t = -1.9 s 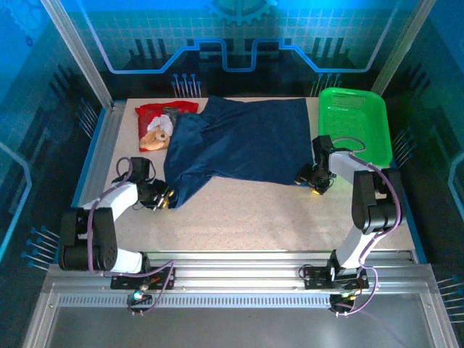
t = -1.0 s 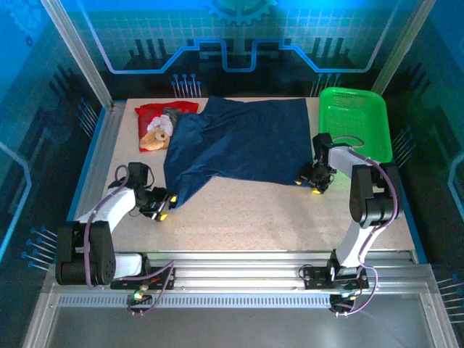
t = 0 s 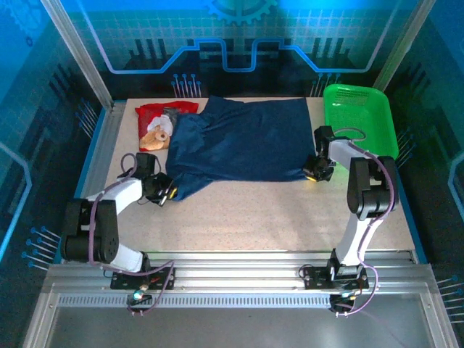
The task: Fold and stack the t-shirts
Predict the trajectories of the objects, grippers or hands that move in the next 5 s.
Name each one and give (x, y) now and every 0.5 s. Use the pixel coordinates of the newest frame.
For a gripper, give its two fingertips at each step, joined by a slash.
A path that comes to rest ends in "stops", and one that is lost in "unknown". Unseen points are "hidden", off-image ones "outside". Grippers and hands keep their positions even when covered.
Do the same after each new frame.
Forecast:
navy blue t-shirt: (239, 144) (240, 156) (242, 168) (242, 168) (243, 162) stops
robot's left gripper: (174, 191)/(174, 191) (161, 196)/(161, 196) (157, 213)/(157, 213) (154, 198)/(154, 198) (157, 179)/(158, 179) (162, 165)/(162, 165) (171, 157)/(171, 157) (178, 139)/(189, 136) (154, 175)/(172, 160) (164, 193)/(173, 184) (162, 194)/(163, 193)
robot's right gripper: (311, 178)/(311, 178) (316, 184)/(316, 184) (319, 211)/(319, 211) (322, 205)/(322, 205) (319, 188)/(319, 188) (317, 176)/(317, 176) (315, 172)/(315, 172) (315, 159)/(328, 162) (296, 176)/(314, 181) (292, 180)/(307, 184) (297, 181)/(309, 184)

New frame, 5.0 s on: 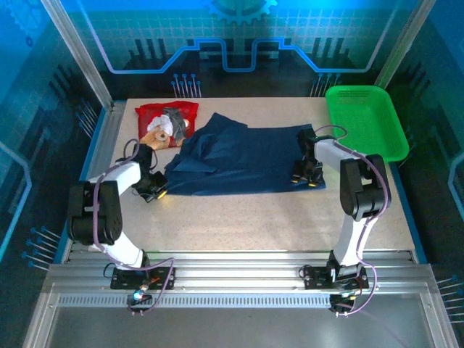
navy blue t-shirt: (244, 159) (241, 169) stops
robot's left gripper: (162, 194)/(162, 194) (152, 201)/(163, 192) (158, 168)/(166, 159) (160, 180)/(166, 172) (160, 188)/(166, 179) (160, 193)/(166, 184) (164, 203)/(171, 194) (161, 195)/(169, 184) (166, 193)/(167, 191) (164, 198)/(164, 198) (164, 203)/(164, 203)
robot's right gripper: (297, 181)/(309, 184) (286, 192)/(304, 194) (207, 151)/(220, 146) (186, 174)/(197, 170) (192, 173)/(194, 172) (197, 163)/(197, 163) (205, 154)/(206, 154) (206, 157)/(208, 157) (206, 161)/(210, 160) (199, 160)/(208, 159) (196, 159)/(202, 159)

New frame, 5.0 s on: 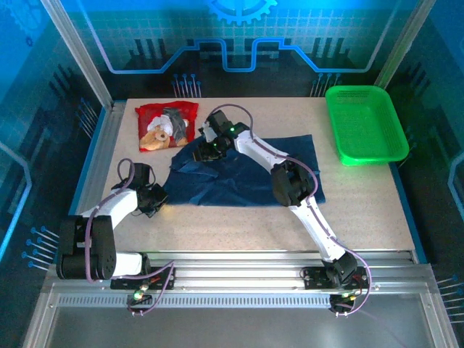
navy blue t-shirt: (242, 169) (242, 169) (242, 170) (241, 170) (240, 171) (237, 174) (236, 176) (238, 180) (242, 185) stops
robot's left gripper: (164, 203)/(164, 203) (163, 204)/(163, 204) (161, 206)/(161, 206) (160, 208)/(160, 208) (159, 213)/(159, 213) (155, 219)/(155, 219) (154, 221)/(154, 221) (158, 225)/(158, 224) (154, 192)/(170, 174) (194, 123)/(209, 117) (200, 132)/(212, 128)
robot's right gripper: (196, 159)/(202, 159) (200, 159)/(200, 159) (204, 149)/(204, 149) (219, 155)/(219, 155) (222, 154)/(223, 154) (248, 147)/(264, 149) (292, 191)/(305, 194) (303, 205)/(319, 210) (300, 192)/(324, 199) (276, 163)/(299, 168) (270, 160)/(293, 164)

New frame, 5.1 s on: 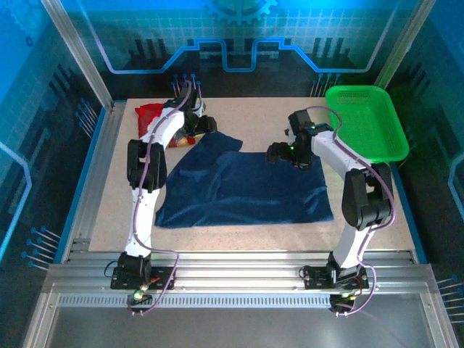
robot's left gripper: (202, 134)/(213, 131) (202, 134)/(213, 132) (203, 133)/(214, 132) (209, 130)/(210, 130) (202, 109)/(202, 109) (196, 104)/(196, 104) (194, 106)/(194, 106) (192, 106)/(193, 106) (190, 105)/(190, 105) (170, 114)/(170, 114) (170, 111)/(171, 111)
robot's right gripper: (271, 160)/(294, 164) (273, 166)/(296, 170) (273, 166)/(296, 170) (276, 160)/(298, 165) (296, 149)/(317, 156) (303, 150)/(320, 155) (308, 151)/(321, 154) (314, 151)/(314, 151) (315, 148)/(315, 148) (308, 147)/(319, 151) (305, 144)/(316, 148)

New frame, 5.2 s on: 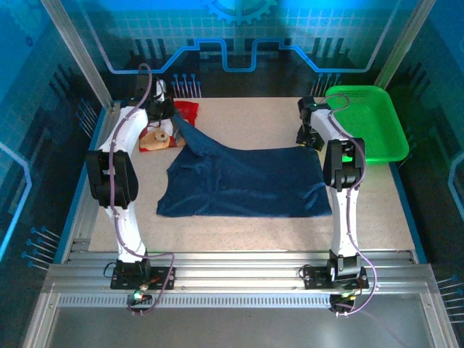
navy blue t-shirt: (241, 176) (241, 176) (242, 174) (242, 174) (244, 181) (244, 187) stops
robot's left gripper: (171, 111)/(171, 111) (173, 112)/(173, 112) (172, 108)/(173, 108) (172, 117)/(172, 117) (167, 139)/(167, 139) (165, 172)/(165, 172) (167, 195)/(168, 194) (170, 206)/(170, 206) (157, 214)/(174, 198) (176, 176)/(190, 170) (183, 176)/(192, 174)
robot's right gripper: (305, 145)/(316, 149) (309, 146)/(309, 146) (315, 140)/(315, 140) (316, 146)/(316, 146) (318, 154)/(318, 154) (320, 175)/(320, 175) (320, 179)/(320, 179) (322, 183)/(322, 183) (310, 178)/(331, 187) (267, 175)/(290, 176) (259, 183)/(281, 182)

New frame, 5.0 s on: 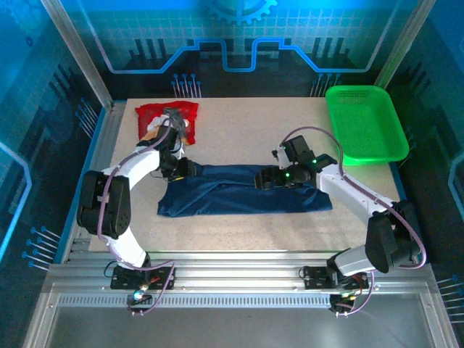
robot's left gripper: (183, 176)/(192, 174) (188, 173)/(193, 173) (189, 177)/(189, 177) (190, 185)/(194, 185) (185, 177)/(193, 176) (189, 177)/(190, 177) (187, 180)/(187, 180) (196, 186)/(196, 186) (210, 208)/(210, 208) (208, 210)/(221, 210) (185, 200)/(192, 197)
robot's right gripper: (259, 183)/(281, 182) (259, 182)/(281, 182) (259, 182)/(282, 181) (259, 180)/(282, 180) (259, 180)/(282, 180) (259, 180)/(282, 180) (259, 180)/(282, 180) (259, 180)/(282, 180) (261, 180)/(284, 181) (262, 183)/(285, 184) (279, 192)/(296, 191)

